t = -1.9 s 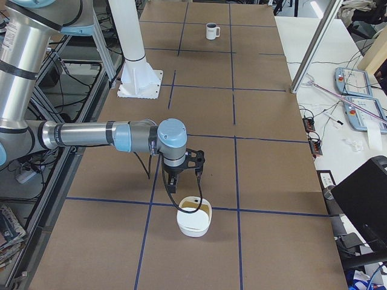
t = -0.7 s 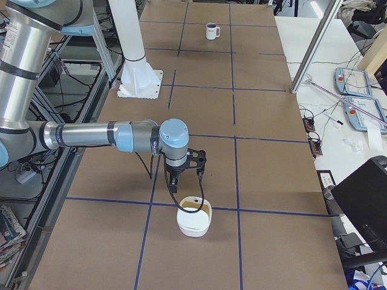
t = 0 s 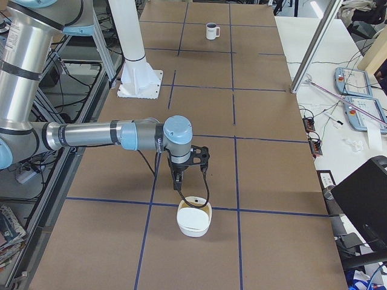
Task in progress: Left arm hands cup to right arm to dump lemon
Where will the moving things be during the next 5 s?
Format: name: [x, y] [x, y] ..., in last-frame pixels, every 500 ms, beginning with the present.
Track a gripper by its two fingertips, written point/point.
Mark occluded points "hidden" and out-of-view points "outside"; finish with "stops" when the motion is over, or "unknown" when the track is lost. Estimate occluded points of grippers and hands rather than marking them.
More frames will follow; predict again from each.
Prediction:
white mug: [212, 31] [212, 31] [212, 31] [212, 31] [213, 31] [215, 32] [218, 32] [219, 42] [221, 53] [224, 59] [227, 62]
robot's left gripper: outside outside/[203, 2] [211, 11]/[210, 15] [215, 19]/[213, 24] [214, 23]/[213, 28] [213, 27]/[213, 28] [217, 29]/[217, 29] [217, 42]/[217, 42] [217, 49]/[217, 50] [223, 54]/[224, 54] [226, 57]/[226, 57]
robot's right gripper: [180, 167]/[179, 187] [183, 165]/[183, 185] [184, 164]/[185, 184] [185, 161]/[186, 180] [184, 160]/[187, 179] [184, 159]/[187, 179] [191, 150]/[195, 169] [208, 123]/[214, 138] [217, 99]/[225, 112] [216, 77]/[224, 88] [209, 66]/[217, 75]

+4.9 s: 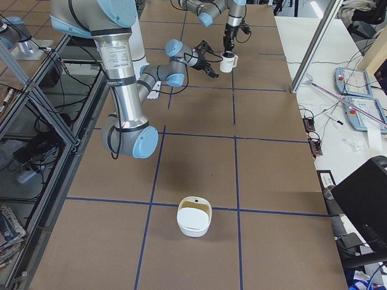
white mug: [228, 62] [225, 62] [222, 62] [218, 62] [215, 63] [212, 64] [209, 65] [208, 65] [208, 66] [207, 68] [207, 73]
robot's left gripper: [226, 57]/[226, 57] [223, 58]/[223, 58] [220, 57]/[220, 57] [216, 56]/[216, 57] [211, 59]/[211, 59] [208, 59]/[208, 59] [206, 59]/[207, 60] [206, 59]/[206, 60] [204, 60]/[205, 60] [203, 51]/[205, 55] [208, 41]/[211, 44]
robot's right gripper: [211, 68]/[218, 77] [207, 61]/[214, 70] [205, 60]/[211, 69] [205, 61]/[211, 69] [206, 63]/[212, 71] [205, 63]/[212, 71] [205, 64]/[211, 71] [205, 65]/[211, 73] [205, 66]/[211, 72] [204, 66]/[210, 72] [205, 74]/[210, 81]

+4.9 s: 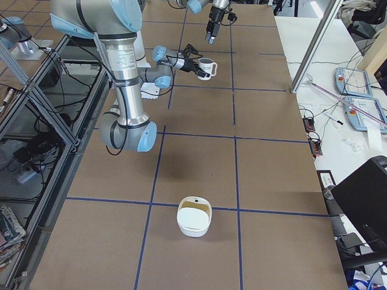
white mug: [206, 69] [208, 86] [210, 105] [215, 125] [217, 144] [213, 158] [210, 173] [206, 184] [202, 188] [203, 186] [204, 184]
robot's right gripper: [204, 70]/[210, 77] [207, 89]/[212, 96] [208, 105]/[211, 115] [215, 121]/[215, 135] [216, 148]/[213, 166] [206, 171]/[199, 188] [212, 169]/[202, 181] [215, 176]/[205, 182] [209, 185]/[200, 183] [209, 185]/[200, 179] [212, 183]/[203, 174]

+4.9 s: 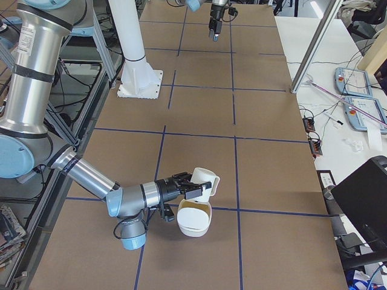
white mug: [204, 184] [204, 183] [207, 177] [211, 171] [224, 154] [246, 128] [247, 107] [243, 89] [233, 76] [226, 74] [224, 68]
robot's left gripper: [211, 39]/[215, 42] [211, 38]/[215, 41] [211, 38]/[215, 41] [210, 38]/[214, 41] [210, 38]/[214, 41] [211, 38]/[215, 41] [212, 38]/[216, 41] [213, 38]/[217, 42] [217, 39]/[221, 42] [224, 44]/[229, 48] [224, 51]/[229, 57]
robot's right gripper: [212, 184]/[202, 175] [212, 184]/[203, 172] [209, 183]/[200, 169] [214, 175]/[205, 163] [231, 156]/[221, 150] [256, 122]/[244, 125] [257, 98]/[250, 111] [243, 83]/[242, 98] [231, 73]/[233, 86] [224, 74]/[227, 83] [222, 68]/[226, 74]

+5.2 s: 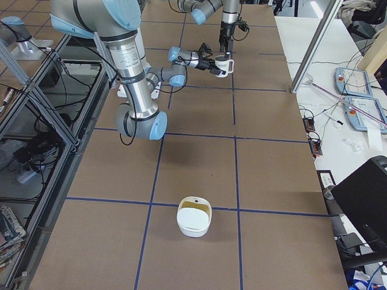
white mug: [223, 66] [225, 65] [225, 65] [225, 64] [223, 63] [223, 55] [223, 45] [222, 37] [220, 30] [216, 29] [212, 31]
robot's left gripper: [222, 53]/[227, 59] [221, 55]/[225, 60] [221, 57]/[223, 60] [220, 56]/[220, 57] [219, 55]/[219, 55] [221, 49]/[221, 50] [219, 41]/[219, 41] [222, 27]/[222, 27] [220, 21]/[220, 21] [214, 25]/[214, 25] [210, 25]/[211, 25]
robot's right gripper: [222, 67]/[226, 73] [223, 66]/[227, 73] [224, 65]/[228, 71] [223, 65]/[227, 72] [221, 70]/[225, 77] [216, 75]/[220, 82] [217, 81]/[222, 88] [226, 90]/[231, 99] [239, 102]/[244, 114] [242, 114]/[247, 128] [242, 116]/[245, 132]

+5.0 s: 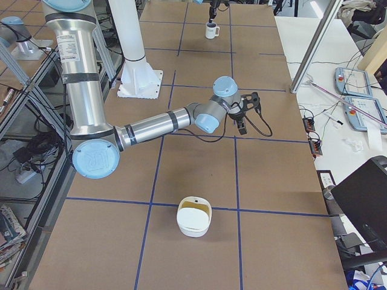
robot's left gripper: [210, 25]/[211, 25] [211, 23]/[212, 26] [219, 9]/[220, 13] [222, 1]/[221, 5] outside/[220, 2] outside/[219, 2] outside stops
robot's right gripper: [242, 116]/[245, 132] [242, 118]/[245, 135] [231, 136]/[232, 154] [206, 164]/[207, 183] [193, 175]/[195, 195] [188, 166]/[187, 186] [186, 167]/[185, 187] [191, 165]/[189, 185] [195, 166]/[195, 186] stops

